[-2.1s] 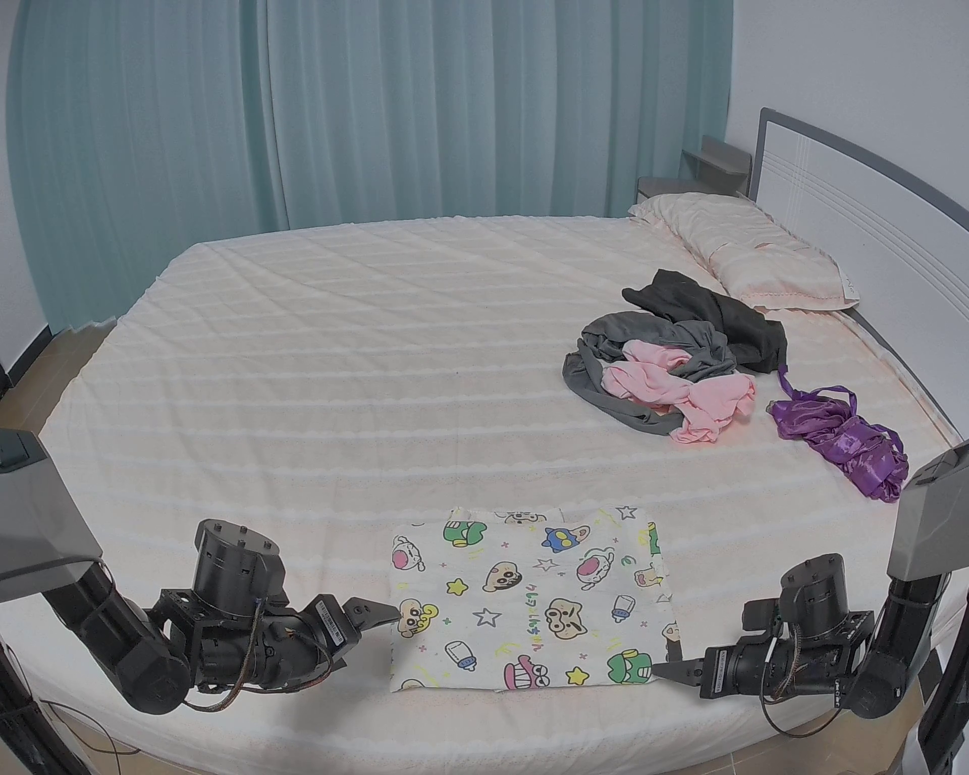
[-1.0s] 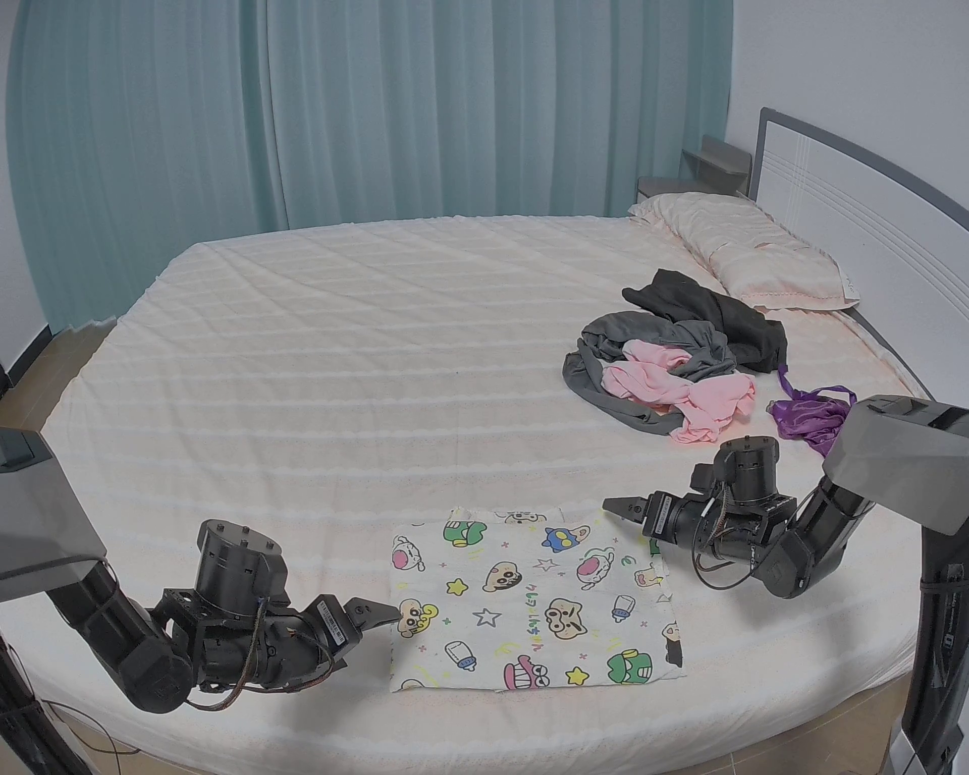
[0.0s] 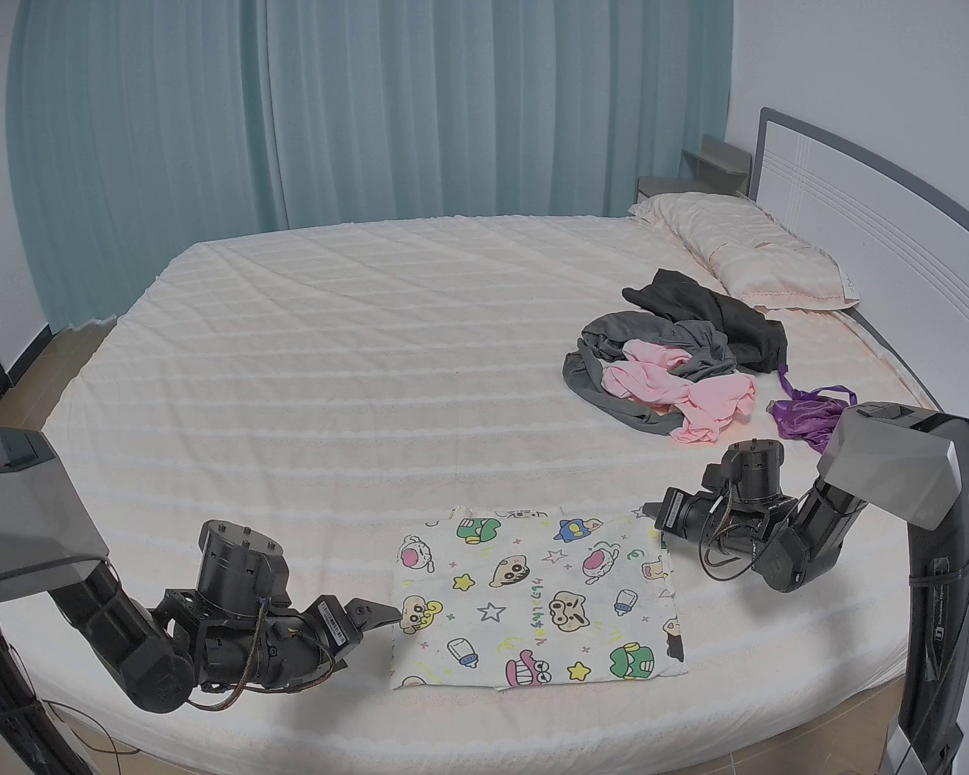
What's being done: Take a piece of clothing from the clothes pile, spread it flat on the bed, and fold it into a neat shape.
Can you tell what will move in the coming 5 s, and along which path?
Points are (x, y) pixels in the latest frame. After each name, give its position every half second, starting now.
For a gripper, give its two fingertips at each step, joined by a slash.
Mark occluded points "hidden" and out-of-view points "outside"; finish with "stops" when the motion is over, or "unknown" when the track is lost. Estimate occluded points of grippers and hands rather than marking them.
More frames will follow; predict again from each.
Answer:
white cartoon-print garment: (535, 598) (535, 599) (535, 599) (534, 599) (531, 599) (530, 602) (532, 606) (534, 609) (531, 611) (511, 625) (506, 628)
robot's left gripper: (343, 661)/(398, 617) (343, 618)/(398, 571) (380, 603)/(435, 562) (404, 613)/(460, 576) (426, 601)/(433, 597) (423, 599)/(430, 594) (424, 597)/(431, 591) (427, 593)/(433, 588) (422, 602)/(429, 596) (381, 641)/(423, 610) (346, 661)/(403, 621)
robot's right gripper: (647, 506)/(650, 508) (641, 510)/(687, 529) (616, 574)/(662, 588) (590, 591)/(636, 604) (610, 589)/(613, 590) (616, 594)/(619, 596) (627, 587)/(630, 589) (633, 581)/(636, 583) (636, 580)/(639, 582) (620, 583)/(646, 597) (623, 599)/(664, 610)

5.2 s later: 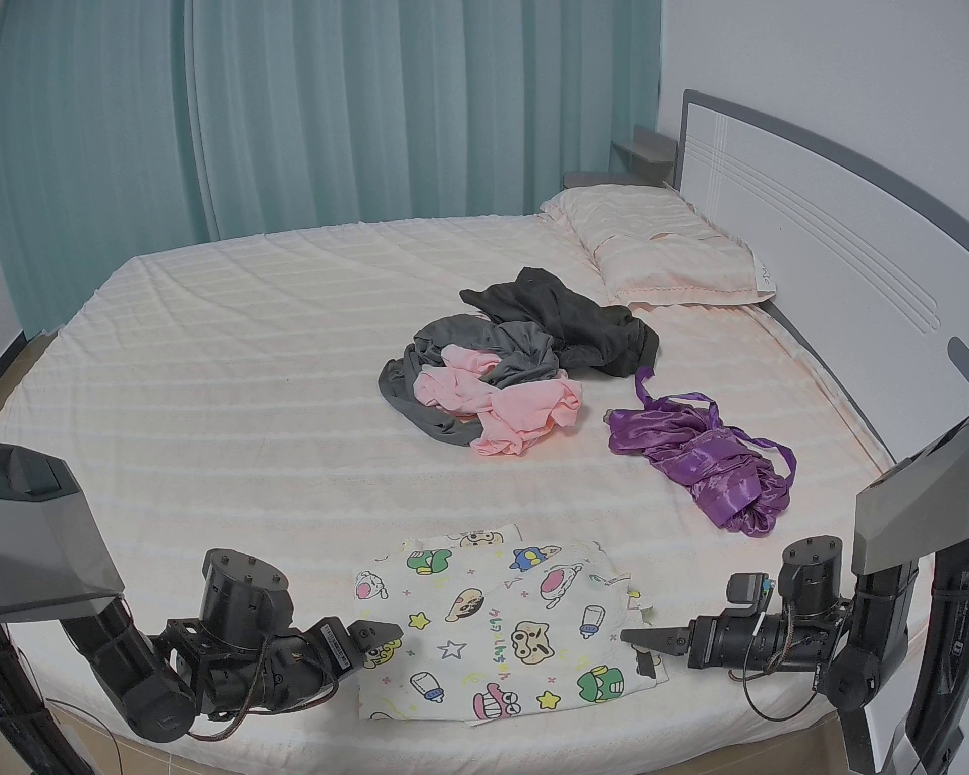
robot's left gripper: (339, 670)/(397, 631) (337, 672)/(396, 635) (335, 631)/(387, 583) (381, 632)/(430, 574) (378, 656)/(429, 606) (360, 640)/(406, 584) (347, 630)/(389, 571) (347, 629)/(390, 570) (348, 629)/(391, 571) (354, 633)/(398, 575) (386, 638)/(434, 585)
robot's right gripper: (625, 630)/(666, 630) (639, 662)/(644, 662) (646, 675)/(656, 674) (635, 671)/(675, 664) (650, 618)/(684, 617) (617, 529)/(656, 544) (569, 522)/(613, 544) (585, 535)/(587, 536) (588, 506)/(591, 508) (580, 503)/(620, 524) (610, 501)/(654, 526)

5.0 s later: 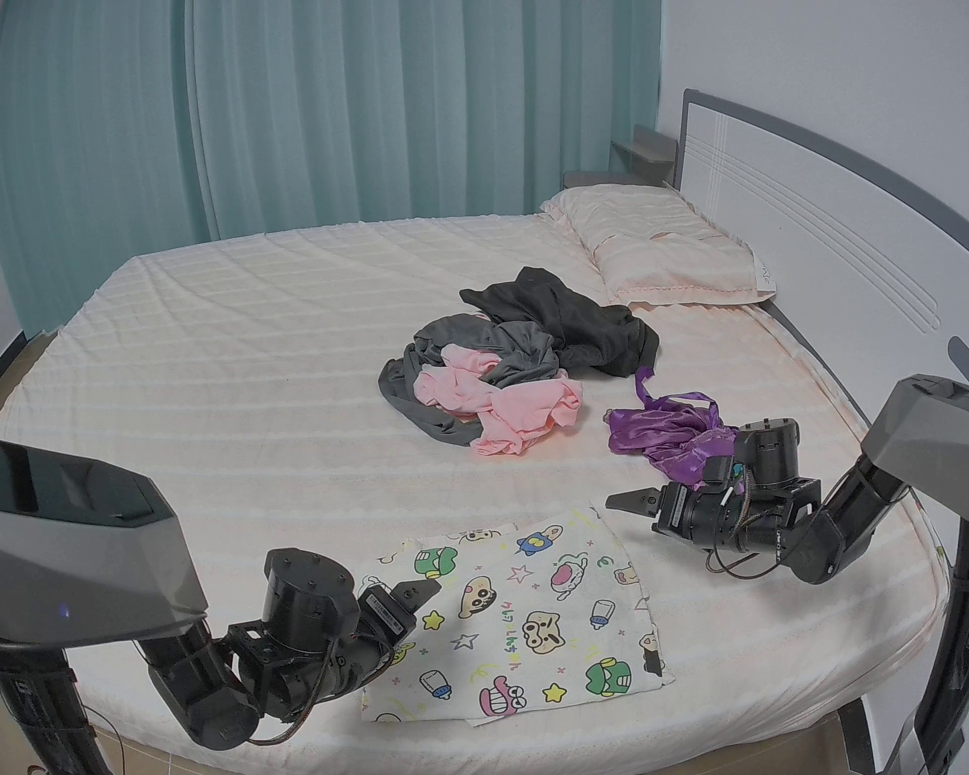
robot's left gripper: (386, 638)/(434, 585) (347, 578)/(397, 526) (155, 464)/(210, 413) (2, 517)/(57, 495) outside/(1, 554) outside outside (5, 624)/(70, 644) (26, 634)/(85, 657) stops
robot's right gripper: (610, 501)/(654, 526) (665, 462)/(707, 490) (775, 439)/(816, 451) (858, 522)/(897, 515) (902, 602)/(945, 581) (910, 643)/(961, 613) (903, 657)/(957, 619) stops

